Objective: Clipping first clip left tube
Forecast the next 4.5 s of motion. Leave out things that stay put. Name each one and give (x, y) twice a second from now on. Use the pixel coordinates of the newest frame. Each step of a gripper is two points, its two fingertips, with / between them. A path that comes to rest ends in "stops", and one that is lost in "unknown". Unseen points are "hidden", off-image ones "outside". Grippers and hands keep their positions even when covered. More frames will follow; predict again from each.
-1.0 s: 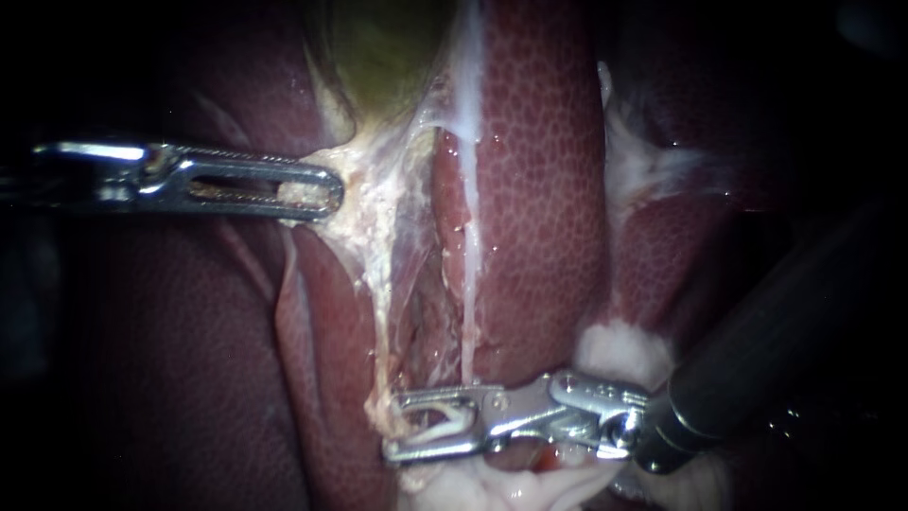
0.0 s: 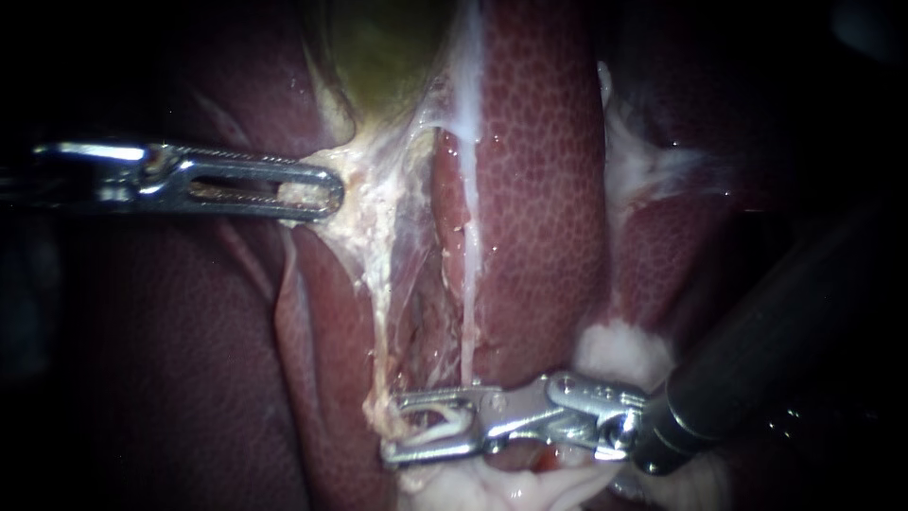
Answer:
white surgical clip: (427, 423) (443, 406) (448, 395) (445, 388) (421, 387) (403, 416) (393, 430) (385, 418) (385, 397) (383, 399)
cream-colored tissue tube: (380, 368) (393, 362) (398, 358) (396, 357) (381, 355) (371, 366) (377, 371) (377, 367) (384, 359) (384, 361)
right gripper: (384, 400)/(383, 456) (402, 384)/(402, 440) (407, 370)/(407, 431) (404, 359)/(402, 424) (384, 357)/(377, 423) (366, 384)/(360, 456) (352, 403)/(355, 471) (340, 395)/(346, 459) (337, 376)/(346, 439) (335, 386)/(342, 433)

